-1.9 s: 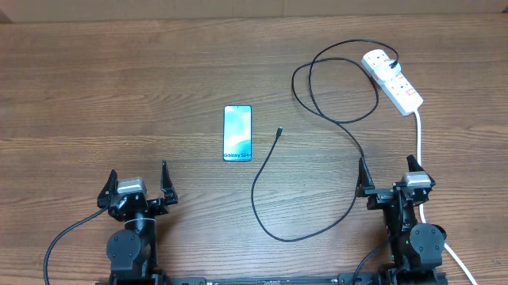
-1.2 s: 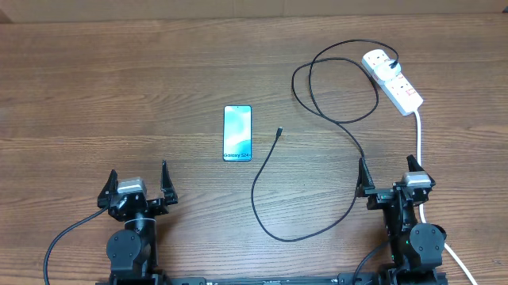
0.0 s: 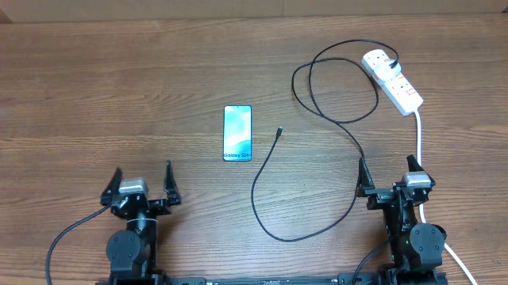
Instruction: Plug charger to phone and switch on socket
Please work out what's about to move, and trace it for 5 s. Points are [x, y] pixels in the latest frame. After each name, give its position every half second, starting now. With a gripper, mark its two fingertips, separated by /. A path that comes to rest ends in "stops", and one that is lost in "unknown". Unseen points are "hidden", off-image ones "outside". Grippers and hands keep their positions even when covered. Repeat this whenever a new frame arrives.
robot's left gripper: [124, 168]/[168, 164] [137, 154]/[186, 173] [149, 121]/[196, 141] [190, 116]/[229, 127] [216, 126]/[258, 137] [226, 134]/[267, 141] [221, 127]/[262, 128] [222, 126]/[261, 122] [224, 133]/[261, 131] [228, 126]/[264, 123] [226, 121]/[262, 118]

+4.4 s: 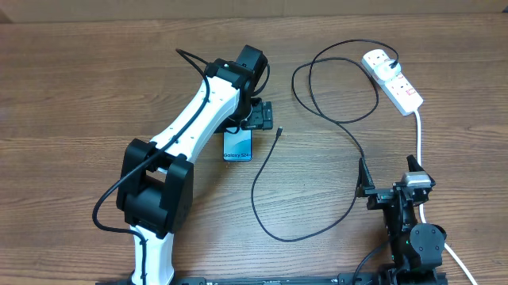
robot's left gripper: [227, 129]/[264, 126] [227, 123]/[263, 120] [220, 118]/[256, 114] [221, 132]/[257, 131] [220, 132]/[253, 130] [220, 133]/[256, 132] [217, 136]/[251, 135] [220, 137]/[255, 136] [223, 138]/[257, 138] [221, 135]/[256, 135] [216, 133]/[250, 132]

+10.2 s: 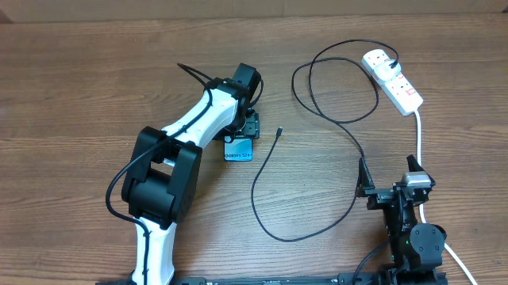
blue-screen Galaxy phone: [238, 133] [246, 131] [253, 130] [261, 128] [262, 117] [263, 106] [264, 97] [265, 98] [266, 101] [268, 105] hidden
robot's left gripper: [225, 136]/[250, 135] [226, 139]/[248, 139] [232, 140]/[255, 138] [252, 135]/[270, 124] [262, 118]/[270, 96] [263, 109]/[267, 84] [263, 108]/[267, 83] [263, 109]/[267, 83] [261, 111]/[267, 86] [267, 118]/[276, 94] [269, 119]/[278, 95]
robot's right gripper: [363, 159]/[407, 156] [363, 159]/[407, 156] [363, 159]/[407, 156] [363, 159]/[407, 156] [363, 159]/[407, 156] [365, 155]/[411, 149] [324, 208]/[349, 167] [338, 178]/[367, 162] [291, 163]/[318, 156] [262, 124]/[298, 128] [271, 106]/[298, 114]

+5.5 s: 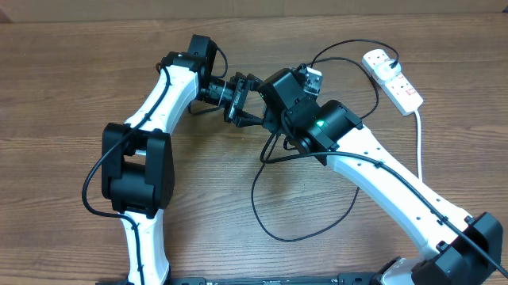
blue-screen Galaxy phone: hidden hidden hidden hidden hidden [270, 101] [269, 101] [268, 101] [266, 101] [260, 95] [235, 99]
robot's left gripper: [269, 119]/[278, 95] [270, 118]/[278, 94] [270, 119]/[278, 94] [270, 119]/[278, 94] [270, 117]/[278, 92] [265, 112]/[273, 87] [265, 108]/[271, 89] [267, 104]/[269, 94] [268, 99]/[268, 99] [262, 92]/[262, 91] [231, 94]/[231, 94]
robot's right gripper: [274, 110]/[290, 115] [276, 110]/[287, 114] [277, 111]/[284, 113] [278, 111]/[281, 113] [281, 111]/[281, 111] [285, 107]/[285, 107] [275, 105]/[275, 106] [271, 108]/[272, 108] [270, 99]/[270, 115] [256, 88]/[285, 118] [276, 104]/[309, 116]

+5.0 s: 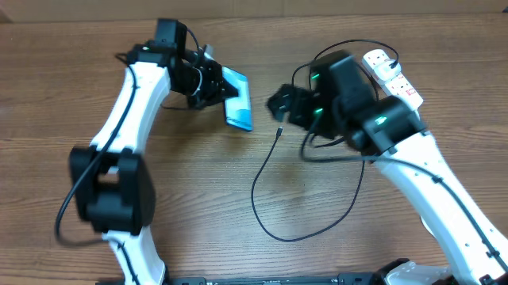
blue-screen Galaxy phone: [237, 99] [196, 105] [193, 107] [193, 107] [193, 107] [193, 107] [193, 107] [195, 96] [206, 53] [212, 53] [190, 74]
robot's left gripper: [235, 94]/[235, 94] [191, 93]/[191, 93] [189, 95]/[189, 95] [189, 95]/[189, 95] [189, 95]/[189, 95] [189, 95]/[189, 95] [189, 95]/[189, 95] [193, 87]/[193, 87] [202, 41]/[202, 41] [213, 46]/[213, 46] [187, 70]/[188, 70]
robot's right gripper: [271, 106]/[304, 117] [272, 106]/[302, 118] [276, 138]/[290, 144] [273, 138]/[285, 142] [275, 139]/[286, 142] [277, 138]/[282, 140] [279, 139]/[280, 139] [279, 138]/[279, 138] [266, 114]/[266, 114] [244, 137]/[244, 137] [252, 123]/[282, 123]

